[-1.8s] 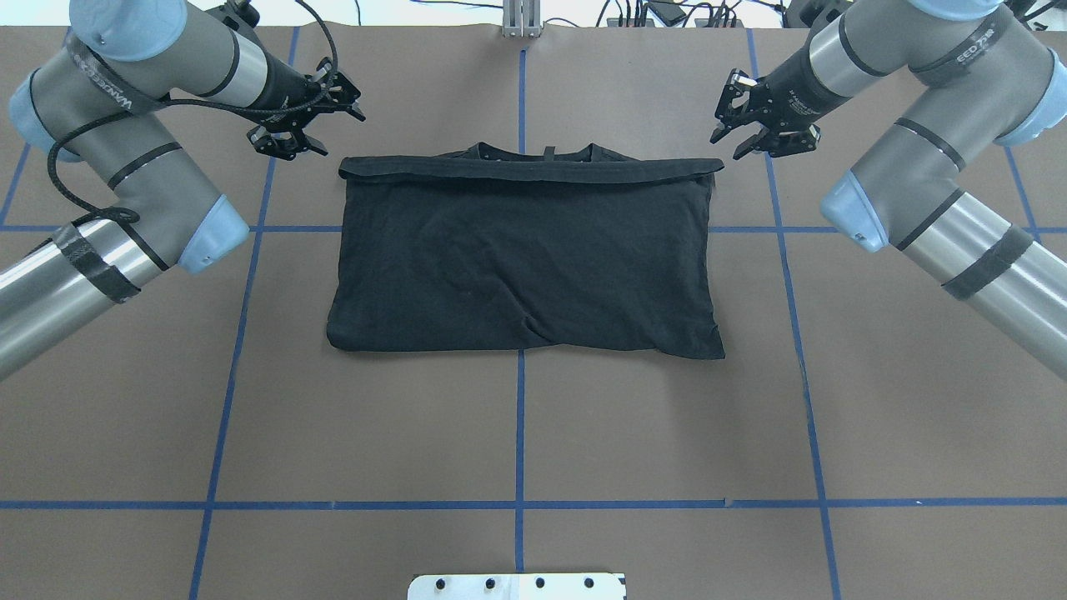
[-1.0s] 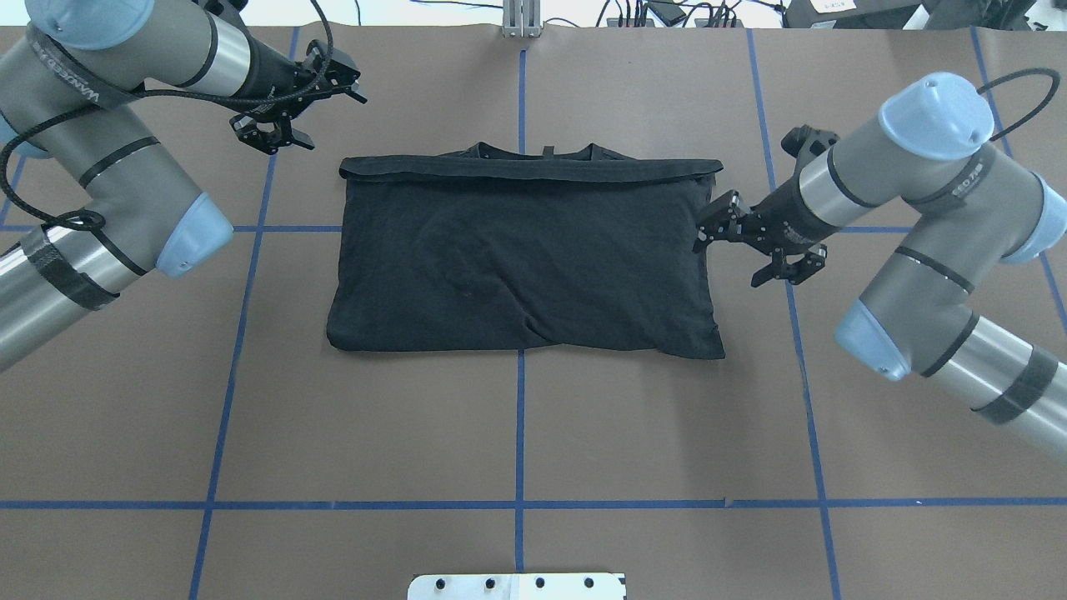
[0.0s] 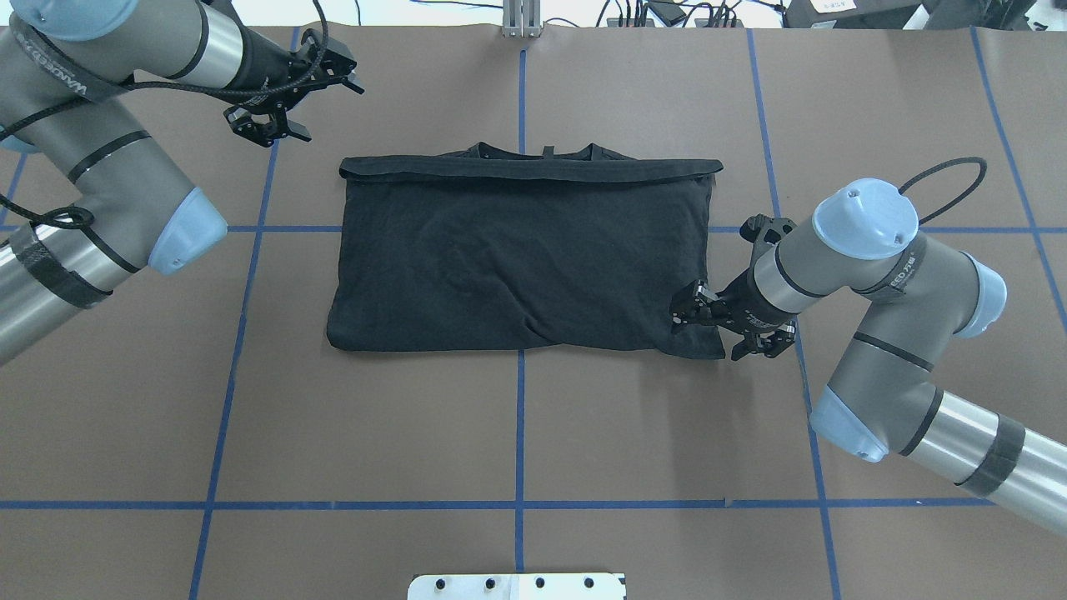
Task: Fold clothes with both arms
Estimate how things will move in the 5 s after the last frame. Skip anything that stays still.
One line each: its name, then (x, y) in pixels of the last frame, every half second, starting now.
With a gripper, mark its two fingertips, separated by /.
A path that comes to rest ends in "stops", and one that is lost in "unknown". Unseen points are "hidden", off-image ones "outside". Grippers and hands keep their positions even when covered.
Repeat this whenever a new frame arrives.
black folded T-shirt: (525, 253) (525, 253) (525, 256) (528, 277) (540, 343) (559, 384) stops
robot's left gripper: (310, 133)/(359, 91) (308, 131)/(357, 89) (308, 130)/(356, 87) (305, 124)/(353, 81) (301, 122)/(350, 79) (303, 132)/(352, 90) (323, 213)/(373, 177) (325, 304)/(378, 276) (329, 325)/(376, 302) (336, 331)/(375, 312) (341, 329)/(378, 312)
robot's right gripper: (676, 331)/(730, 354) (679, 330)/(729, 351) (695, 339)/(707, 344) (702, 374)/(703, 375) (667, 513)/(668, 513) (644, 581)/(656, 584) (650, 406)/(711, 432) (668, 318)/(728, 351) (668, 308)/(728, 342) stops

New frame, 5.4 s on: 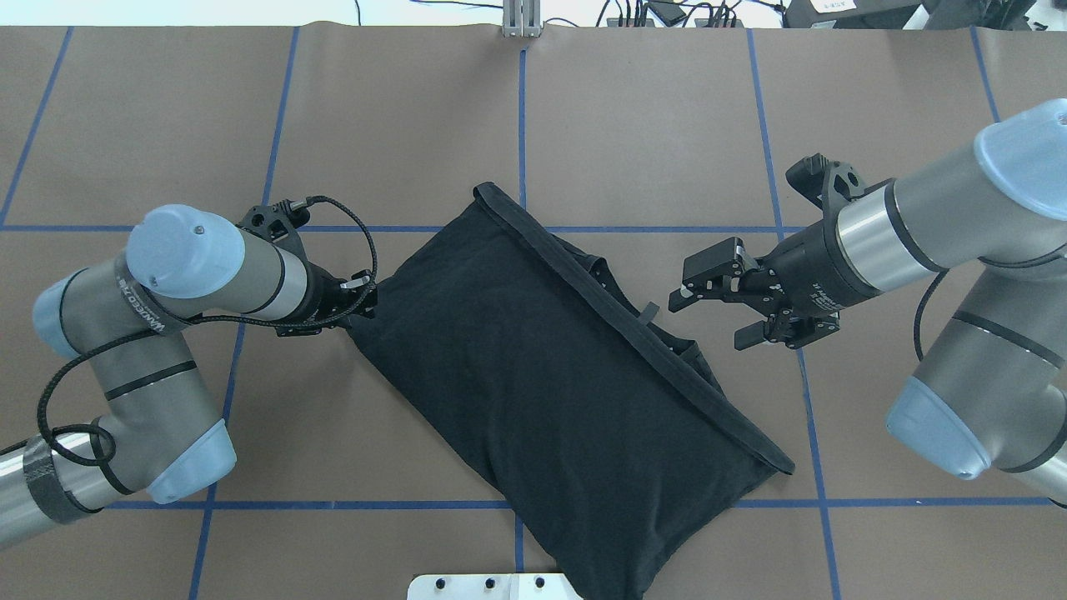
black folded T-shirt: (563, 390) (563, 390) (563, 390) (563, 390) (563, 390) (564, 390) (565, 389) (564, 385) (532, 345) (517, 303) (512, 297)
robot's left gripper: (349, 322)/(372, 311) (354, 316)/(355, 315) (336, 320)/(361, 310) (325, 324)/(380, 301) (336, 319)/(379, 301) (339, 319)/(373, 304) (356, 310)/(362, 308) (358, 290)/(359, 290) (365, 192)/(366, 192) (413, 121)/(414, 120) (418, 111)/(432, 103)
robot's right gripper: (672, 307)/(732, 341) (674, 307)/(734, 341) (674, 306)/(734, 340) (675, 305)/(735, 340) (675, 305)/(735, 340) (675, 305)/(735, 340) (676, 305)/(736, 339) (679, 300)/(738, 335) (682, 294)/(741, 330) (691, 281)/(750, 318) (696, 273)/(755, 311)

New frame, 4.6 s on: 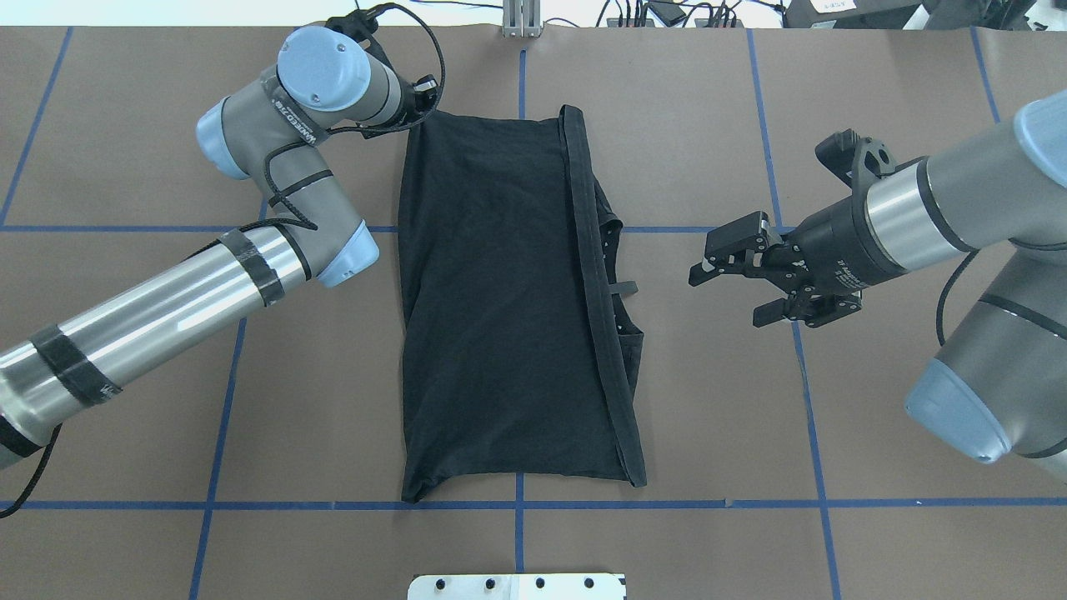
robot's left gripper: (416, 118)/(417, 117) (415, 112)/(436, 101) (377, 131)/(428, 108) (299, 176)/(357, 158) (238, 219)/(299, 204) (218, 233)/(280, 219) (219, 235)/(280, 222) (222, 234)/(283, 221) (224, 233)/(286, 220) (228, 232)/(289, 219) (236, 229)/(297, 215)
robot's right gripper: (692, 280)/(751, 317) (697, 272)/(755, 310) (678, 279)/(737, 309) (656, 338)/(724, 341) (622, 387)/(690, 372) (590, 395)/(653, 375) (584, 403)/(645, 383) (589, 414)/(649, 394) (595, 418)/(655, 399) (603, 415)/(664, 397) (609, 414)/(669, 397)

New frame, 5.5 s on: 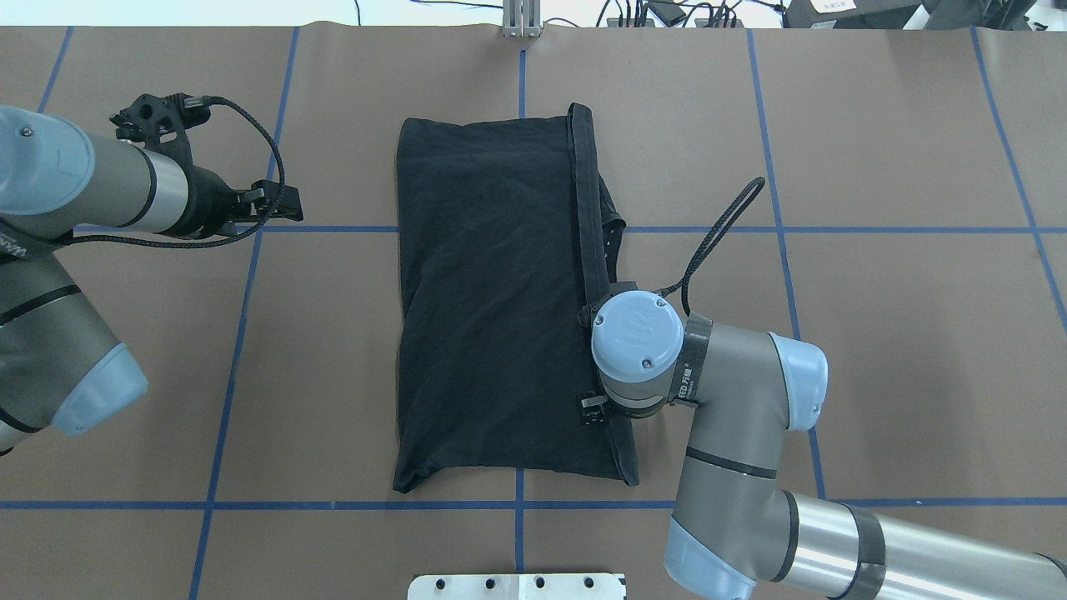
robot's right gripper: (607, 417)/(667, 400) (607, 417)/(667, 401) (623, 409)/(684, 394) (676, 400)/(738, 386) (668, 392)/(732, 377) (640, 428)/(702, 408) (631, 437)/(692, 416) (635, 434)/(695, 414) (651, 414)/(711, 395) (675, 398)/(736, 382) (642, 368)/(705, 354)

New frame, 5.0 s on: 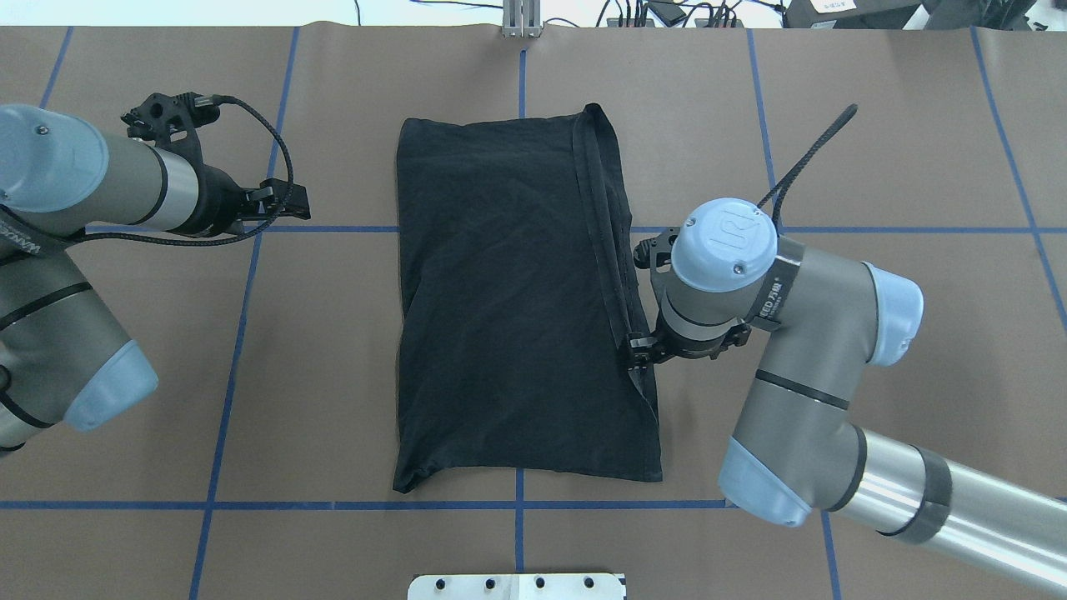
robot's left gripper: (245, 226)/(305, 212) (244, 226)/(305, 213) (246, 225)/(307, 211) (247, 224)/(308, 211) (249, 224)/(309, 210) (248, 225)/(309, 211) (249, 223)/(310, 209) (250, 210)/(312, 197) stops
robot's right gripper: (646, 369)/(709, 355) (601, 361)/(662, 345) (620, 369)/(680, 354) (630, 369)/(690, 354) (655, 359)/(714, 343) (669, 344)/(729, 330) (642, 311)/(704, 297) (602, 285)/(658, 272) (602, 273)/(657, 259) (623, 255)/(677, 239) (656, 237)/(711, 220)

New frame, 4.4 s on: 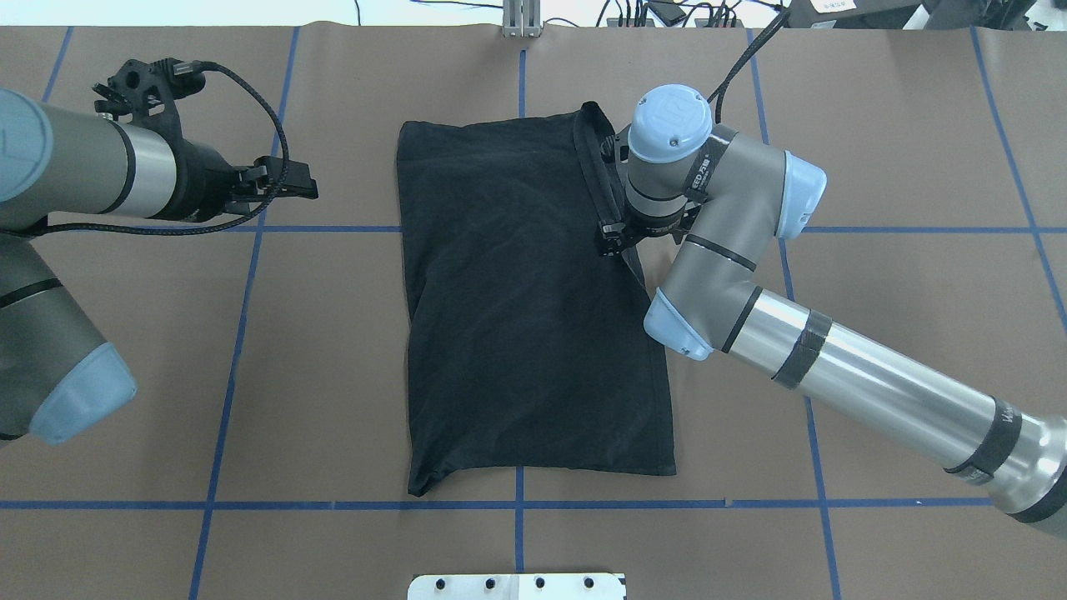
robot's left gripper: (251, 204)/(313, 190) (254, 204)/(316, 190) (253, 205)/(315, 191) (275, 230)/(336, 209) (353, 344)/(411, 313) (389, 433)/(446, 402) (390, 458)/(445, 431) (405, 493)/(458, 466) (410, 494)/(456, 472) (414, 492)/(453, 473) (437, 482)/(442, 479)
robot's right gripper: (619, 257)/(674, 241) (650, 241)/(704, 224) (665, 218)/(720, 203) (652, 212)/(712, 205) (642, 232)/(708, 235) (641, 238)/(708, 244) (639, 242)/(706, 248) (640, 243)/(707, 248) (640, 243)/(707, 248) (642, 243)/(709, 248) (652, 250)/(719, 255)

